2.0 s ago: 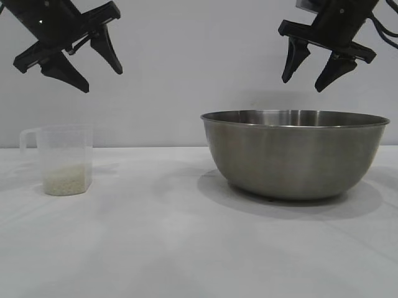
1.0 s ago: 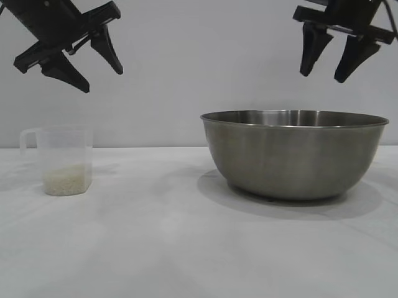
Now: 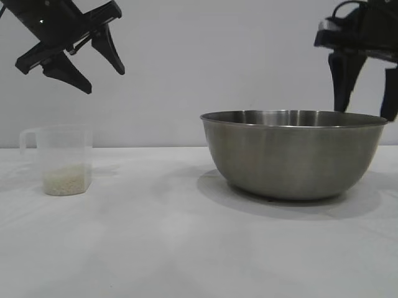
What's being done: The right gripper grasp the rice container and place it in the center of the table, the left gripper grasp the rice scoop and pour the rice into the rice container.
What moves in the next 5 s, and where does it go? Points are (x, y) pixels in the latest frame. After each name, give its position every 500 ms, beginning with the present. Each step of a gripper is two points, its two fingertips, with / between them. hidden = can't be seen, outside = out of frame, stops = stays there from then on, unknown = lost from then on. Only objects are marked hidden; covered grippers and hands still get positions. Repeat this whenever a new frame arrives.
stainless steel bowl: (295, 155) (295, 155) (288, 155) (229, 160) (213, 161) stops
right gripper: (340, 112)/(387, 120) (351, 141)/(388, 150) (357, 146)/(366, 147) (304, 148)/(314, 149) (281, 149)/(303, 153) (306, 115)/(344, 124) (364, 68)/(394, 75) outside outside outside outside

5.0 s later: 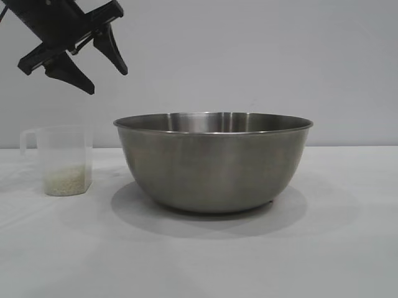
left gripper: (93, 93)/(126, 74) (93, 93)/(126, 74) (93, 94)/(126, 74) (93, 94)/(127, 74) outside outside outside outside outside outside (22, 145)/(22, 118)

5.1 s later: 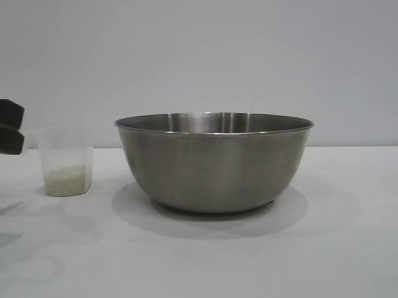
clear plastic measuring cup: (63, 160) (63, 160) (67, 159) (80, 159) (97, 148) (122, 56) (151, 45) (171, 43) (185, 41) (186, 41) (183, 40)
white rice: (65, 181) (65, 181) (69, 181) (82, 179) (96, 167) (118, 74) (142, 64) (160, 63) (183, 64) (196, 90) hidden
left gripper: (22, 145)/(22, 118) (31, 145)/(37, 124) (40, 151)/(49, 135) (58, 143)/(68, 133) (87, 127)/(92, 126) (107, 40)/(111, 41) (145, 13)/(148, 11) (171, 4)/(174, 2) (192, 4)/(194, 2) (194, 5)/(196, 3) (193, 6)/(201, 1)

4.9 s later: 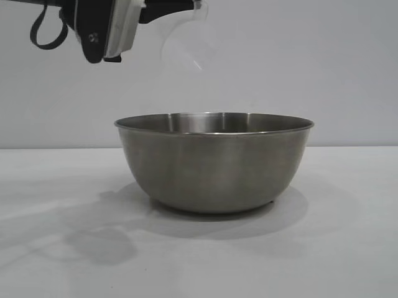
clear plastic measuring cup: (183, 40) (181, 39) (182, 39) (174, 32) (138, 50) (102, 76) (69, 106) (68, 147) (67, 155) (67, 161) (67, 161)
left gripper: (193, 6)/(201, 1) (194, 7)/(204, 1) (195, 7)/(204, 1) (174, 1)/(177, 0) (127, 19)/(130, 18) (98, 47)/(102, 46) (72, 79)/(75, 79) (57, 130)/(64, 126) (38, 154)/(49, 145) (16, 165)/(24, 146) (2, 148)/(12, 128)

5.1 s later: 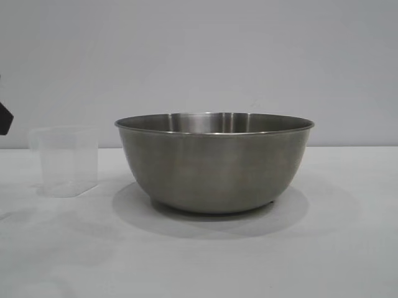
left gripper: (0, 146)/(11, 125) (0, 110)/(29, 91) (0, 22)/(24, 5) outside outside outside outside outside outside outside outside

